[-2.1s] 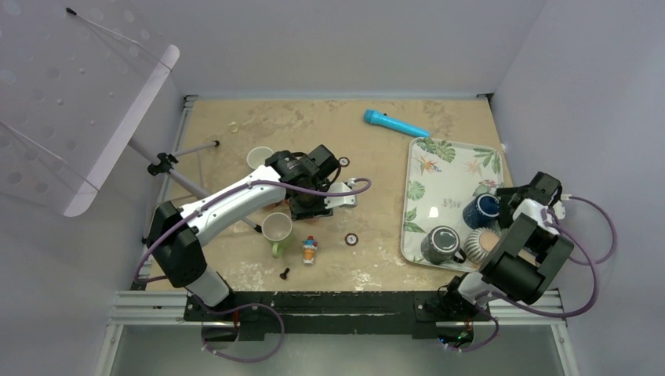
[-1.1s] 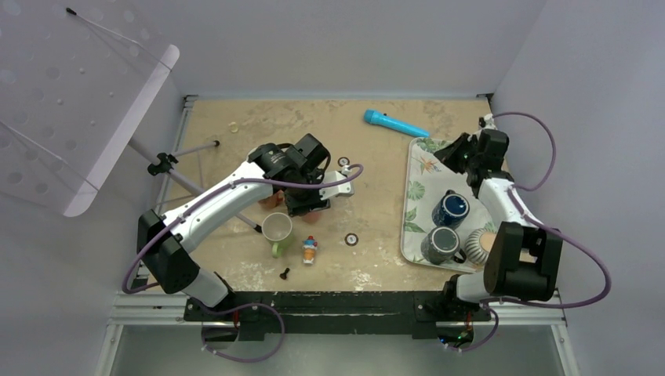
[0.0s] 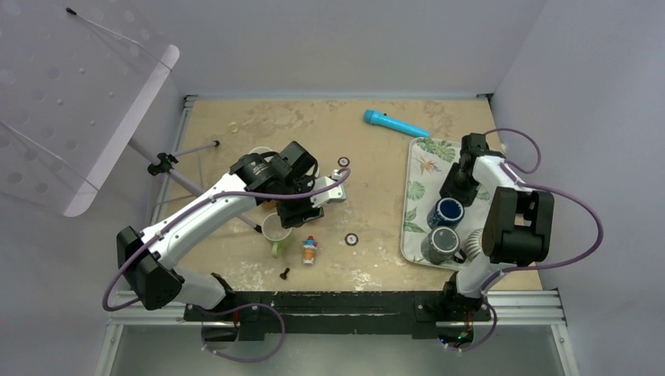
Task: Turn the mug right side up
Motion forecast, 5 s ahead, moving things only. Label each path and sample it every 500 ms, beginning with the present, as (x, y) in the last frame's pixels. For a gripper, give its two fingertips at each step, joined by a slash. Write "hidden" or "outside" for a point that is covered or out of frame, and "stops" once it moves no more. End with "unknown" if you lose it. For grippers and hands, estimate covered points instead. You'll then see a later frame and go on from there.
dark blue mug: (446, 214) (439, 207) (408, 189) (376, 179) (354, 177) (352, 179) (343, 196) (343, 196) (343, 196) (343, 196) hidden
robot's left gripper: (297, 207)/(300, 226) (297, 207)/(300, 225) (302, 206)/(307, 226) (321, 168)/(328, 185) (338, 166)/(341, 175) (349, 178)/(349, 179) (343, 201)/(343, 203) (339, 206)/(339, 208) (339, 191)/(340, 209) (329, 190)/(331, 211) (325, 194)/(326, 215)
robot's right gripper: (445, 200)/(457, 206) (439, 189)/(441, 190) (420, 175)/(423, 175) (366, 150)/(368, 149) (349, 148)/(351, 146) (353, 139)/(362, 132) (455, 153)/(478, 174) (493, 177)/(510, 205) (520, 213)/(523, 245) (518, 252)/(513, 280) (502, 240)/(499, 259)

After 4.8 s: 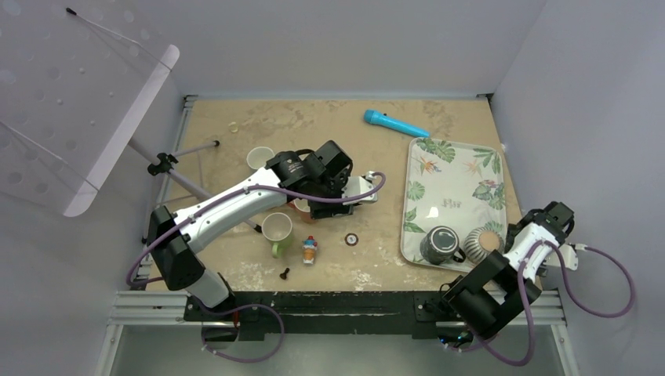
dark blue mug: hidden hidden (343, 196) (343, 196) (343, 196) (343, 196) (343, 196) (343, 196) (343, 196) (343, 196) (342, 178)
striped ribbed mug: (483, 244) (474, 233) (461, 209) (451, 198) (439, 180) (394, 179) (358, 184) (351, 190) (343, 191) hidden hidden
robot's left gripper: (327, 193)/(328, 215) (325, 193)/(326, 214) (316, 191)/(318, 212) (326, 189)/(328, 209) (331, 179)/(333, 205) (331, 158)/(334, 182) (338, 163)/(334, 189) (346, 186)/(338, 203) (337, 205)/(337, 207) (329, 241)/(329, 243) (334, 227)/(334, 228)
robot's right gripper: (509, 241)/(505, 264) (494, 228)/(494, 232) (463, 190)/(466, 194) (459, 179)/(462, 181) (439, 160)/(442, 161) (391, 167)/(392, 166) (358, 186)/(358, 184) (352, 194)/(352, 191) (353, 171)/(367, 146) (454, 160)/(476, 182) (463, 187)/(480, 215)

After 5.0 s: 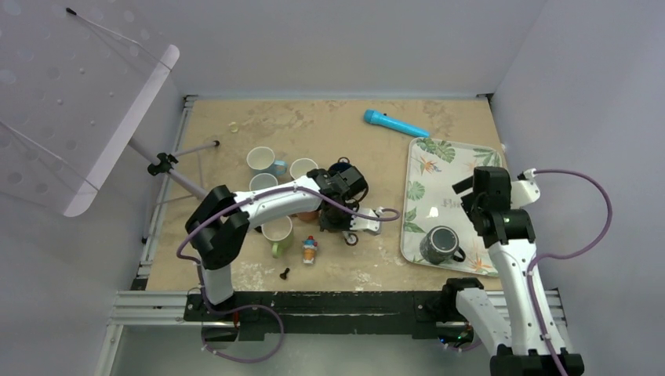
dark grey mug: (442, 245) (442, 245) (442, 245) (431, 240) (429, 235) (423, 234) (417, 221) (406, 195) (387, 172) (380, 173) (381, 189)
robot's left gripper: (333, 229)/(333, 230) (339, 213)/(339, 214) (343, 202)/(339, 215) (343, 201)/(337, 216) (340, 201)/(335, 216) (340, 201)/(335, 215) (341, 200)/(335, 217) (349, 179)/(347, 208) (371, 172)/(372, 184) (374, 180)/(374, 181) (370, 212)/(370, 214)
robot's right gripper: (463, 188)/(479, 216) (456, 201)/(471, 227) (460, 227)/(471, 254) (451, 225)/(455, 248) (444, 202)/(452, 222) (425, 213)/(439, 227) (420, 215)/(423, 217) (402, 172)/(404, 172) (390, 146)/(391, 144) (380, 147)/(381, 145) (415, 120)/(436, 133)

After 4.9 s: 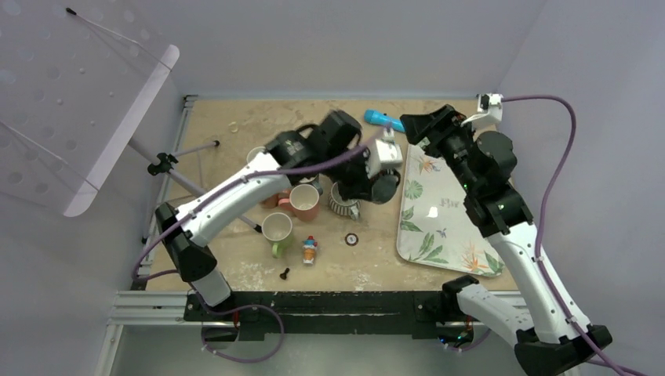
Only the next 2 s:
dark grey mug: (381, 187) (380, 202) stops
robot's left gripper: (373, 197)/(373, 199) (377, 213)/(376, 215) (375, 207)/(371, 226) (311, 128)/(326, 162) (225, 178)/(254, 197)
robot's right gripper: (403, 116)/(422, 124) (450, 155)/(472, 173) (450, 155)/(472, 173) (446, 146)/(469, 160) (447, 153)/(470, 163)

